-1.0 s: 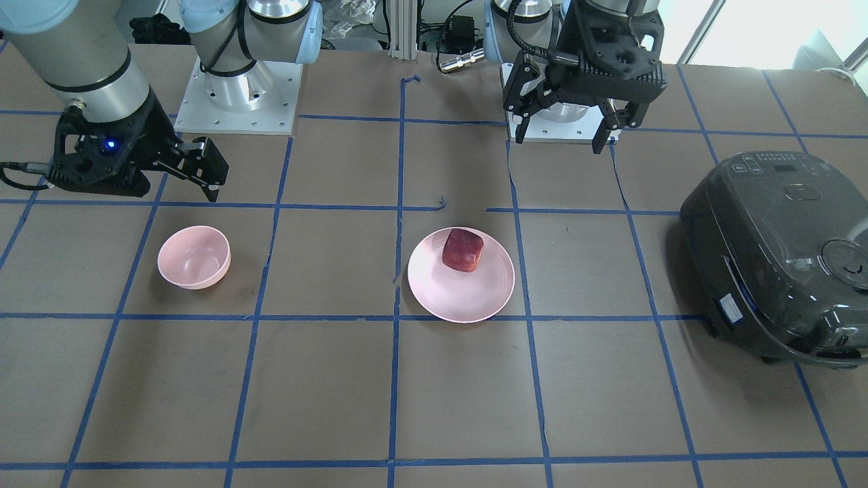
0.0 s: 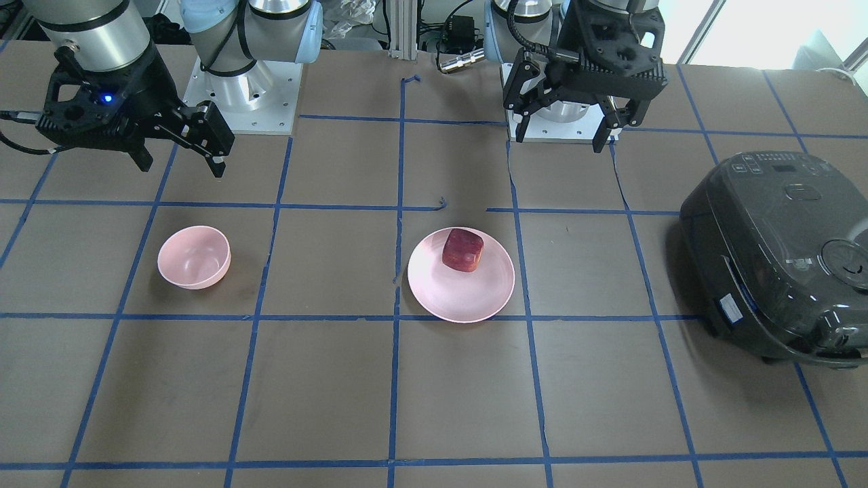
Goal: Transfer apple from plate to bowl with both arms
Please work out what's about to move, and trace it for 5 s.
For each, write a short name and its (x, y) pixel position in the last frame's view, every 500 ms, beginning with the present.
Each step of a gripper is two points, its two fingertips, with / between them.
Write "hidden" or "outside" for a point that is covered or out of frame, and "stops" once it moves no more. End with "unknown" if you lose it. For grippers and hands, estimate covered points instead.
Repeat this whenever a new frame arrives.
small pink bowl: (194, 256) (194, 256) (194, 256) (194, 256) (194, 256) (194, 256) (194, 256) (195, 256) (215, 259) (235, 262) (263, 260)
robot's left gripper: (592, 150)/(522, 141) (594, 148)/(524, 140) (596, 147)/(526, 139) (596, 144)/(526, 135) (583, 151)/(516, 143) (507, 188)/(451, 183) (482, 228)/(434, 221) (484, 247)/(439, 236) (480, 260)/(439, 249) (476, 265)/(441, 256) (469, 252)/(430, 252)
robot's right gripper: (219, 173)/(152, 167) (221, 171)/(154, 165) (229, 178)/(165, 172) (228, 178)/(164, 172) (224, 175)/(158, 169) (198, 204)/(136, 197) (173, 249)/(121, 244) (196, 262)/(151, 258) (190, 264)/(169, 262) (192, 272)/(190, 272) (261, 261)/(259, 261)

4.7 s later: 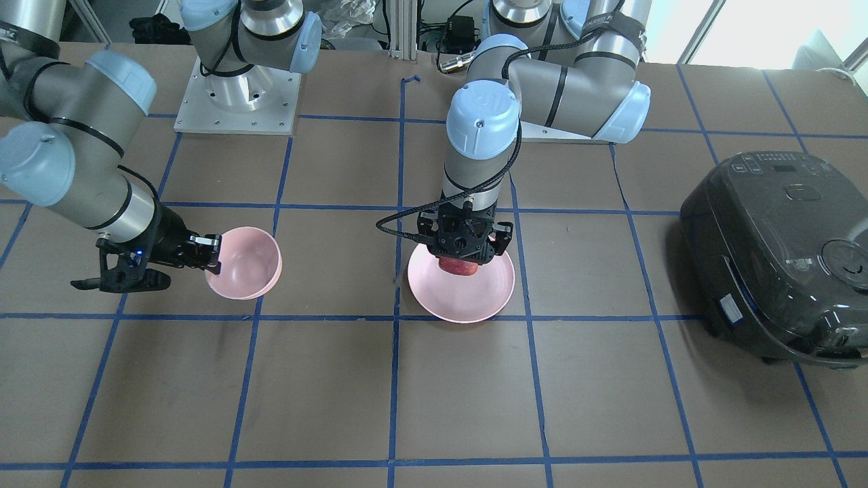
dark red apple: (460, 253) (440, 247) (421, 240) (401, 234) (381, 237) (360, 242) (349, 244) stops
small pink bowl: (244, 263) (278, 258) (312, 253) (347, 248) stops
robot's left gripper: (476, 262)/(439, 256) (462, 247)/(422, 251) (454, 244)/(415, 250) (427, 232)/(389, 241) (382, 220)/(345, 229) (358, 233)/(323, 242) (365, 239)/(324, 248) (370, 240)/(318, 246) (383, 195)/(321, 189) (426, 138)/(361, 127) (537, 150)/(467, 138)
robot's right gripper: (218, 268)/(217, 268) (291, 260)/(289, 260) (317, 252)/(316, 252) (324, 256)/(302, 260) (275, 263)/(224, 265) (209, 256)/(154, 253) (187, 242)/(127, 237) (176, 236)/(113, 231) (172, 207)/(105, 202) (184, 177)/(113, 174) (204, 166)/(134, 165)

